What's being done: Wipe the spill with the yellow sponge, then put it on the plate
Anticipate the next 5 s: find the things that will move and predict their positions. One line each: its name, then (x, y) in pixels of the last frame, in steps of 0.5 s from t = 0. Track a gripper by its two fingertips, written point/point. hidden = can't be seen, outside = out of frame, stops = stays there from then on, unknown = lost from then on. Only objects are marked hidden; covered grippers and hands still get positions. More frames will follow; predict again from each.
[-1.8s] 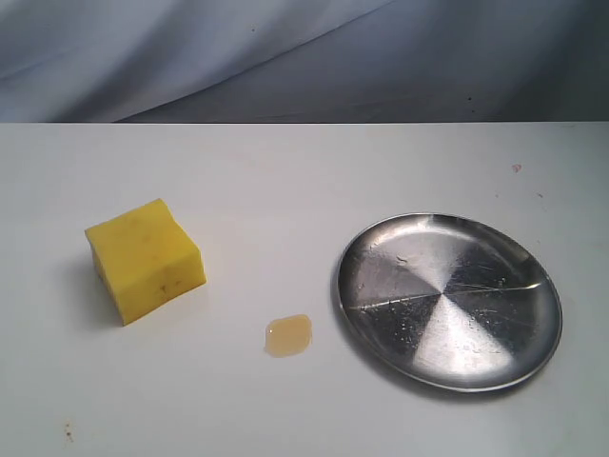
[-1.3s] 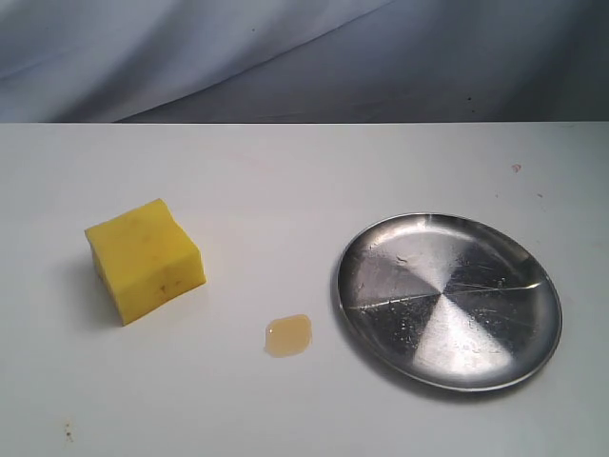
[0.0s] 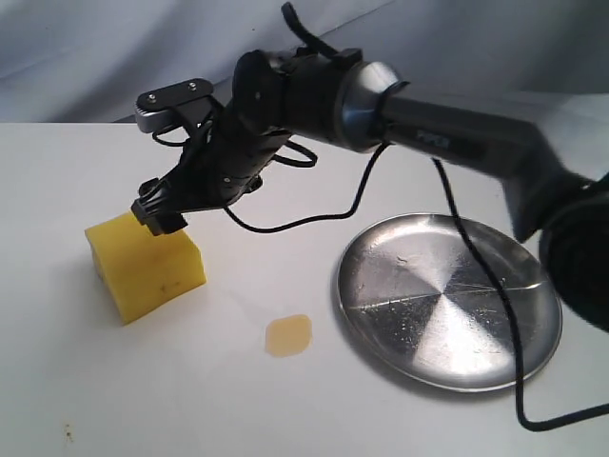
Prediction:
yellow sponge: (146, 260) (188, 279) (230, 297) (278, 359) (244, 331) (240, 288) (269, 324) (283, 347) (235, 309) (250, 345) (258, 365)
robot's right gripper: (148, 222)/(206, 196) (147, 248)/(180, 236) (207, 250)/(214, 246) (290, 347)/(296, 342) (250, 331)/(256, 327) (251, 270)/(256, 268) (274, 315)/(278, 312) (295, 343)/(299, 340) (229, 293)/(234, 291) (252, 323)/(257, 320) (289, 381)/(294, 377)

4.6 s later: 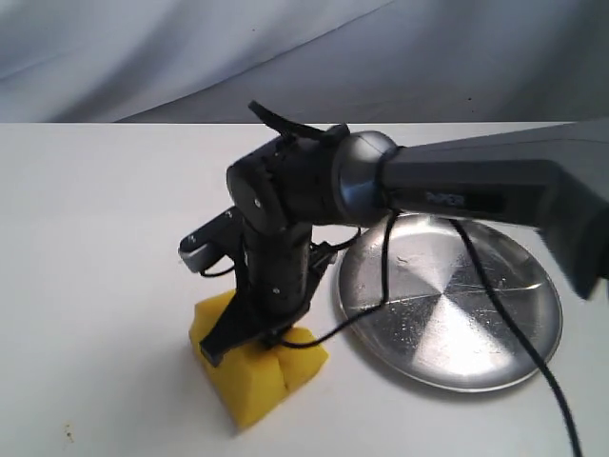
yellow sponge: (257, 356) (258, 367) (214, 303) (253, 329) (357, 308) (409, 197) (437, 227) (440, 247) (443, 267) stops
robot's right gripper: (264, 346)/(268, 342) (282, 373)/(286, 369) (212, 277)/(217, 275) (236, 303)/(240, 300) (319, 321)/(323, 316) (437, 172)/(442, 170) (437, 222)/(445, 222) (429, 242)/(498, 231) (511, 182)/(542, 181) (598, 208)/(598, 208) outside

